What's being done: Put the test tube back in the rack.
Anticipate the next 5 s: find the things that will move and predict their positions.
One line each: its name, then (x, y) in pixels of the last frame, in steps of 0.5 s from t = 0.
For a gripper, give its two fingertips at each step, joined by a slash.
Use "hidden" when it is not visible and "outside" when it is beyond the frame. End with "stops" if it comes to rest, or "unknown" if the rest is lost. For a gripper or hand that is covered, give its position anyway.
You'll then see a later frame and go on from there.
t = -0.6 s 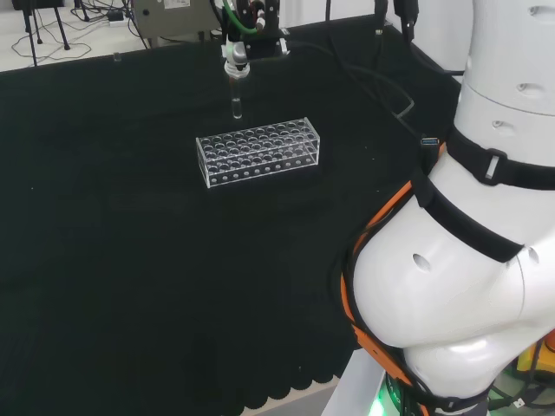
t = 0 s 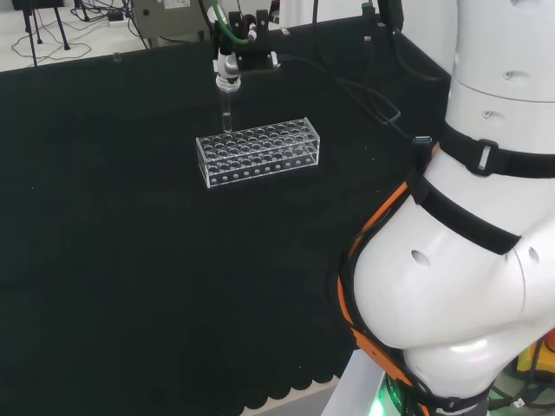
clear glass test tube: (225, 101) (227, 104) (229, 107) (231, 108) (232, 111) (232, 116) (229, 121) (230, 122) (230, 122) (231, 124) (232, 127)
robot gripper: (228, 88)/(225, 76) (231, 91)/(227, 80) (233, 94)/(229, 83) (235, 97)/(231, 85) (237, 99)/(232, 88) (237, 103)/(233, 92) (233, 105)/(230, 94) (233, 106)/(230, 95) (234, 108)/(230, 97) (234, 110)/(231, 99) (233, 113)/(231, 102)

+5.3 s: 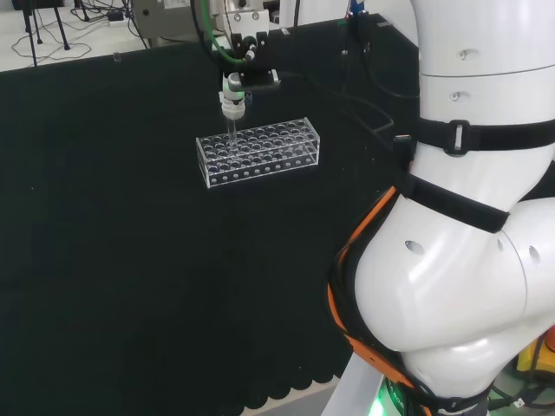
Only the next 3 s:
clear glass test tube: (232, 129) (234, 136) (234, 138) (234, 143) stops
robot gripper: (233, 115)/(231, 104) (236, 122)/(234, 110) (237, 123)/(235, 112) (236, 128)/(234, 116) (234, 132)/(233, 120) (220, 124)/(235, 109) (210, 118)/(237, 101)

